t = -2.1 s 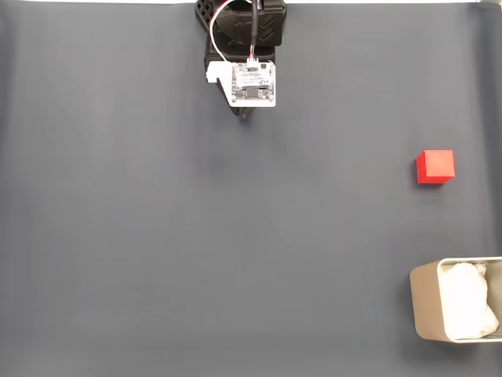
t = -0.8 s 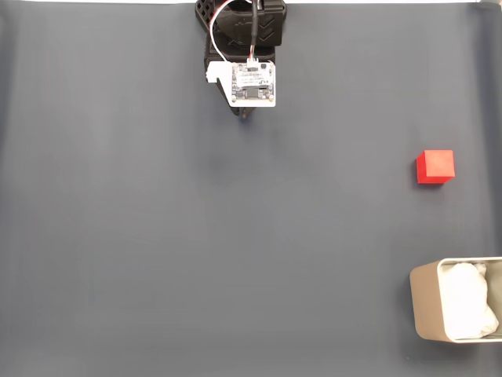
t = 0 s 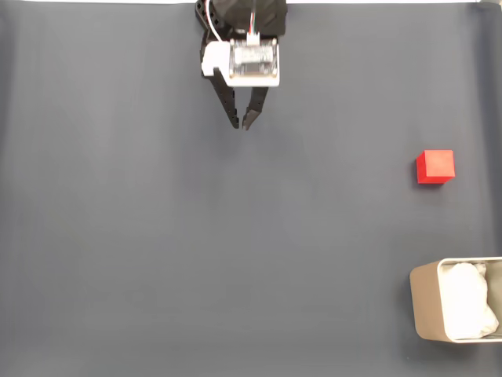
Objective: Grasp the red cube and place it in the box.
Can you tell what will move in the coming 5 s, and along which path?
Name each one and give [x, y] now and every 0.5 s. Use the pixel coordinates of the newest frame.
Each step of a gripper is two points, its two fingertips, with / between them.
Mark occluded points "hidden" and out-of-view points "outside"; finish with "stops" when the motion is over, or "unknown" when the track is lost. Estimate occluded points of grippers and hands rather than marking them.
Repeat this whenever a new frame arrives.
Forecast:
gripper: [258, 122]/[258, 122] [272, 128]/[272, 128] [278, 139]/[278, 139] [332, 139]/[332, 139] [400, 121]/[404, 119] [423, 124]/[453, 104] [441, 141]/[492, 108] [433, 154]/[486, 117] [435, 165]/[487, 128] [436, 174]/[486, 138] [428, 179]/[474, 144]

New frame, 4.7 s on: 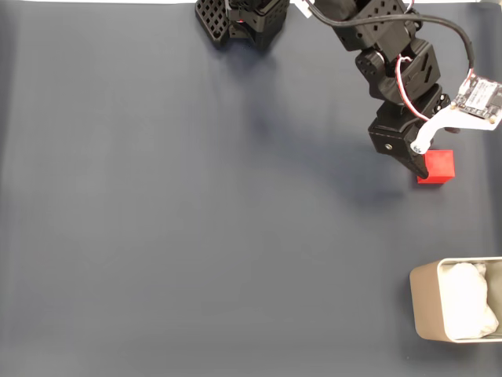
red cube: [435, 167] [435, 167] [435, 165] [433, 160] [433, 156] [432, 155] [431, 154] [431, 154] [429, 158] [428, 162] [438, 169]
gripper: [433, 177]/[481, 141] [431, 183]/[477, 149] [443, 192]/[491, 156] [447, 180]/[494, 144] [446, 176]/[491, 140] [439, 168]/[481, 131] [439, 168]/[476, 135] [431, 167]/[464, 137] [430, 170]/[458, 146] [428, 174]/[445, 157] [434, 184]/[454, 168]

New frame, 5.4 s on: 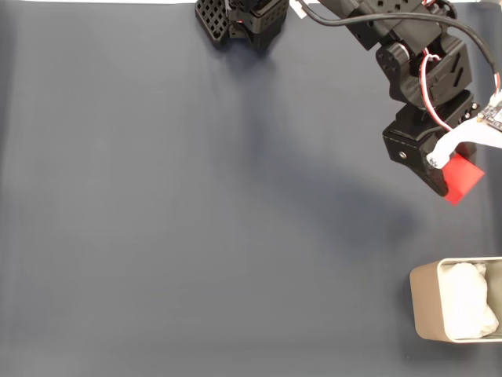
red cube: [459, 178] [479, 228] [476, 265] [479, 286] [477, 291] [478, 292] [476, 298] [465, 308] [455, 308] stops
gripper: [455, 198]/[482, 183] [473, 244]/outside [472, 283]/outside [475, 301]/outside [473, 307]/outside [475, 306]/outside [480, 305]/outside [480, 302]/outside [481, 302]/outside [482, 303]/outside [443, 322]/[444, 322]

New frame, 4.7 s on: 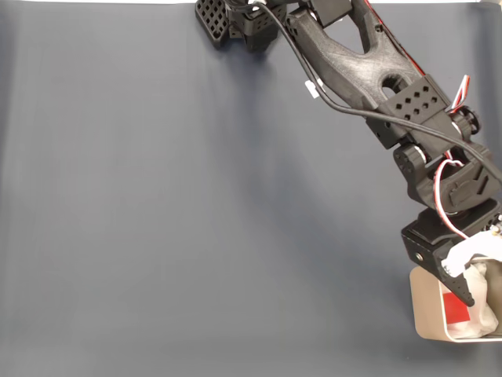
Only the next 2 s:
gripper: [483, 306]/outside [380, 315]/[380, 315] [277, 198]/[277, 198] [266, 148]/[266, 148] [254, 106]/[254, 106]

